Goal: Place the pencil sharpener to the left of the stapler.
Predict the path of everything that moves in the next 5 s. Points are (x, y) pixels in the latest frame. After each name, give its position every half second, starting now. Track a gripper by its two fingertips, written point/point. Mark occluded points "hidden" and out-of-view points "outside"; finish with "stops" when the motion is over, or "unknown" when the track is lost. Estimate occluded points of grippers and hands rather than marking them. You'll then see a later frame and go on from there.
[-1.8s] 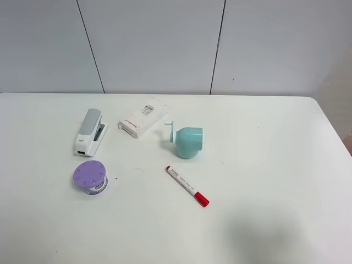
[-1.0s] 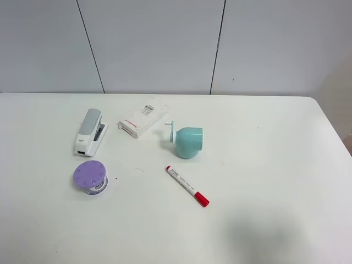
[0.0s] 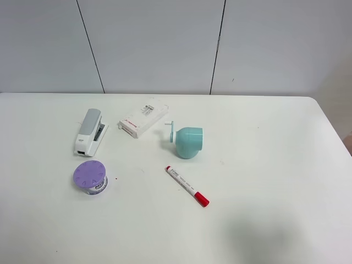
teal pencil sharpener: (187, 142) (187, 142) (187, 142) (187, 142) (187, 142) (187, 142) (188, 142) (188, 141) (186, 132) (158, 89) (72, 81)
black robot gripper: outside outside outside (173, 128)/(169, 114) (185, 144)/(184, 128) (185, 153)/(186, 135) (186, 156)/(187, 138) (186, 157)/(188, 139) (187, 143)/(184, 127) (172, 93)/(147, 84) (88, 84)/(59, 78)

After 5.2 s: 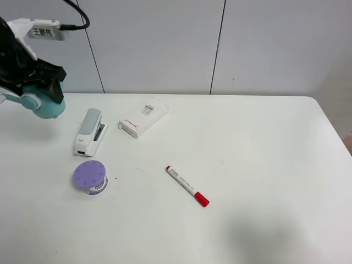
teal pencil sharpener: (43, 101) (42, 117) (53, 134) (51, 137) (51, 137) (52, 136) stops
black robot gripper: (59, 103)/(30, 98) (57, 117)/(30, 114) (67, 134)/(41, 131) (65, 138)/(40, 135) (65, 139)/(40, 136) (67, 138)/(41, 136) (71, 137)/(37, 135) (64, 123)/(27, 121) (39, 74)/(0, 71) outside outside

